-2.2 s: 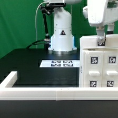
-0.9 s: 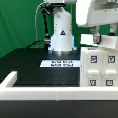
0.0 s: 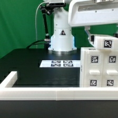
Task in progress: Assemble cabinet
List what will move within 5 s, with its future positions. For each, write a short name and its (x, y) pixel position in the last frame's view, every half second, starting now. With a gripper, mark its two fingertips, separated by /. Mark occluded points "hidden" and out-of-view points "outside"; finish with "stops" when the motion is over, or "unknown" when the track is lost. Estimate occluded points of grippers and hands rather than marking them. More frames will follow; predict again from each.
white cabinet top: (104, 42) (102, 42) (102, 42) (103, 42) (104, 42) (105, 42) (98, 43) stops
white cabinet body with doors: (101, 70) (101, 69) (102, 70) (102, 70) (102, 70) (102, 69) (98, 70) stops
gripper: (94, 41)/(113, 40) (94, 41)/(113, 40) (95, 41)/(110, 40) (97, 41)/(107, 40) (102, 40)/(103, 41) (110, 40)/(107, 41) (111, 39)/(107, 41) (112, 31)/(111, 30) (106, 32)/outside (102, 32)/outside (98, 33)/outside

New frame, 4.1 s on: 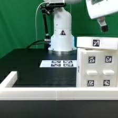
white cabinet top: (98, 43) (98, 43) (98, 43) (98, 43) (98, 43) (98, 43) (100, 43) (101, 43) (103, 43) (103, 43) (102, 43)
white cabinet body with doors: (98, 70) (98, 70) (98, 70) (98, 70) (98, 70) (98, 70) (99, 69) (99, 69) (101, 69) stops
gripper: (105, 31)/outside (102, 32)/outside (98, 33)/outside (98, 34)/outside (102, 36)/(115, 33) (101, 42)/(111, 38) (102, 43)/(110, 40) (100, 43)/(111, 40) (97, 43)/(114, 41) (94, 42)/(114, 41) (93, 42)/(111, 41)

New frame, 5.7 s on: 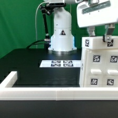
white cabinet top: (103, 43) (104, 43) (106, 43) (108, 42) (104, 43) (98, 45) stops
white cabinet body with doors: (102, 69) (102, 69) (103, 70) (104, 69) (101, 69) (98, 70) stops
gripper: (95, 41)/(105, 41) (99, 41)/(102, 42) (103, 40)/(99, 42) (108, 39)/(103, 40) (109, 38)/(104, 39) (111, 31)/(107, 30) (104, 34)/(115, 33) (100, 34)/outside (98, 35)/outside (94, 35)/outside (94, 36)/(114, 34)

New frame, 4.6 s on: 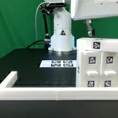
white cabinet top: (98, 45) (98, 45) (98, 45) (98, 45) (97, 45) (97, 46) (96, 46) (95, 46) (95, 46) (98, 45) (100, 44)
white cabinet body with doors: (98, 70) (98, 70) (98, 70) (98, 70) (97, 71) (96, 71) (96, 71) (95, 71) (95, 71) (98, 70) (100, 69)
gripper: (94, 35)/outside (95, 36)/(113, 34) (95, 39)/(105, 37) (89, 42)/(96, 39) (88, 43)/(94, 41) (87, 43)/(94, 41) (84, 43)/(99, 42) (86, 42)/(105, 42) (87, 42)/(106, 42) (93, 41)/(109, 42) (102, 41)/(111, 42)

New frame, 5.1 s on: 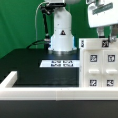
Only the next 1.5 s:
white cabinet body with doors: (100, 69) (99, 68) (98, 67) (98, 67)
gripper: (103, 41)/(112, 42) (108, 41)/(110, 42) (111, 41)/(107, 42) (111, 41)/(107, 42)

